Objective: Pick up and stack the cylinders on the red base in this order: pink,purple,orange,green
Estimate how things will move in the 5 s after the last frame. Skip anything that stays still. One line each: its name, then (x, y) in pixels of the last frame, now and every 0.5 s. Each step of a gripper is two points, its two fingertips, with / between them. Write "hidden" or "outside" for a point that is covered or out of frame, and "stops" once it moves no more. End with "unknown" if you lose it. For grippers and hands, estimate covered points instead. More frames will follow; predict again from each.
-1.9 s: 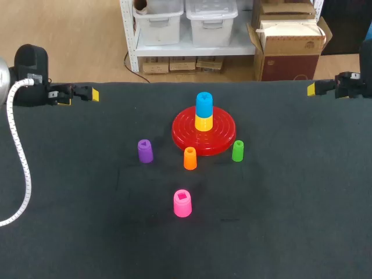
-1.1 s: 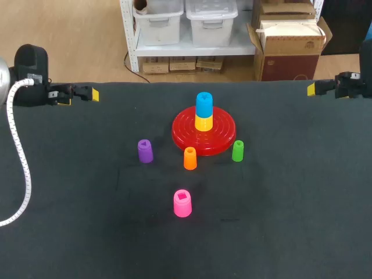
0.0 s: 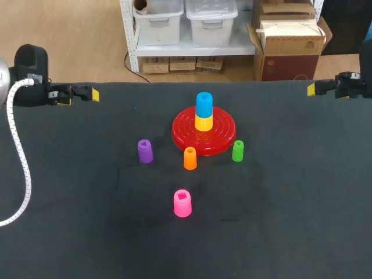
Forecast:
robot's left gripper: (70, 103)/(96, 99) (79, 103)/(105, 106) (94, 114)/(110, 133) (80, 117)/(85, 140) (85, 127)/(85, 151) (92, 134)/(91, 157) stops
robot's right gripper: (310, 92)/(336, 94) (310, 92)/(336, 94) (310, 92)/(336, 94) (310, 92)/(336, 94) (310, 92)/(336, 94) (310, 92)/(336, 94) (310, 92)/(336, 94) (241, 92)/(266, 85) (195, 132)/(211, 114) (202, 134)/(204, 112) (184, 174)/(177, 153)

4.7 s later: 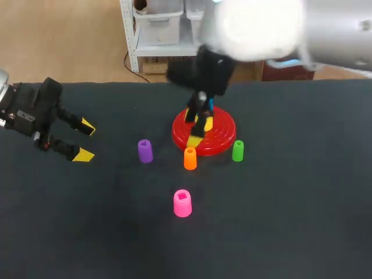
pink cylinder: (183, 203) (183, 203) (183, 203) (183, 203) (183, 203) (183, 203) (183, 203) (182, 202) (179, 197) (189, 153) (199, 116)
robot's right gripper: (191, 145)/(188, 123) (184, 183)/(179, 160) (180, 189)/(179, 163) (178, 203)/(176, 174) (173, 209)/(176, 179) (180, 210)/(182, 180) (181, 212)/(187, 181) (179, 210)/(186, 178) (181, 204)/(185, 188) (182, 155)/(187, 144) (198, 94)/(204, 85)

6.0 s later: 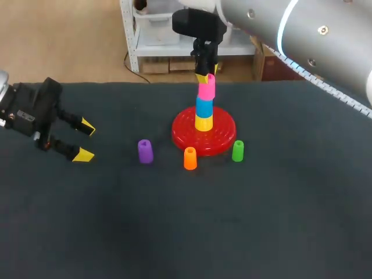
robot's right gripper: (204, 82)/(210, 75) (201, 82)/(207, 75) (201, 87)/(207, 81) (195, 92)/(203, 84) (199, 95)/(208, 87) (173, 90)/(190, 67) (138, 124)/(145, 101) (135, 140)/(140, 119) (137, 143)/(144, 122) (141, 157)/(148, 136) (144, 152)/(147, 142)

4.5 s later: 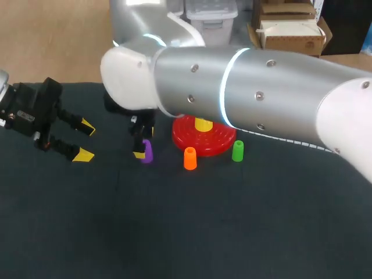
purple cylinder: (145, 151) (144, 148) (159, 118) (184, 78) (204, 75) (208, 74) (205, 75) stops
robot's right gripper: (141, 157)/(148, 136) (144, 152)/(147, 142) (149, 113)/(153, 104) (184, 69)/(190, 62) (207, 70)/(213, 63) (207, 70)/(213, 63) (205, 70)/(211, 63) (202, 73)/(208, 67) (204, 70)/(210, 63) (204, 76)/(210, 70) (200, 67)/(211, 56)

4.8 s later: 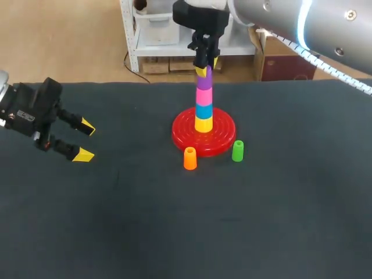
orange cylinder: (190, 159) (190, 159) (190, 159) (190, 159) (190, 159) (189, 156) (187, 140) (192, 73) (201, 54) (205, 54) (208, 55)
robot's right gripper: (203, 74)/(210, 68) (177, 79)/(190, 55) (171, 132)/(185, 108) (177, 154)/(193, 130) (182, 163)/(197, 142) (186, 158)/(194, 146) (186, 149)/(191, 142) (189, 70)/(192, 63) (200, 44)/(204, 38) (206, 47)/(210, 41) (206, 49)/(210, 43)

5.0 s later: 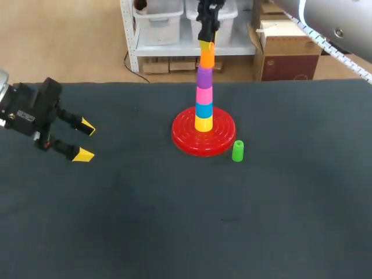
orange cylinder: (208, 55) (204, 58) (204, 62) stops
robot's right gripper: (206, 49)/(210, 43) (202, 49)/(205, 43) (203, 58)/(206, 52) (198, 54)/(206, 43) (206, 70)/(229, 53) (230, 129)/(263, 111) (229, 137)/(260, 124) (223, 137)/(251, 122) (224, 141)/(252, 126) (230, 146)/(256, 133) (234, 147)/(251, 138)

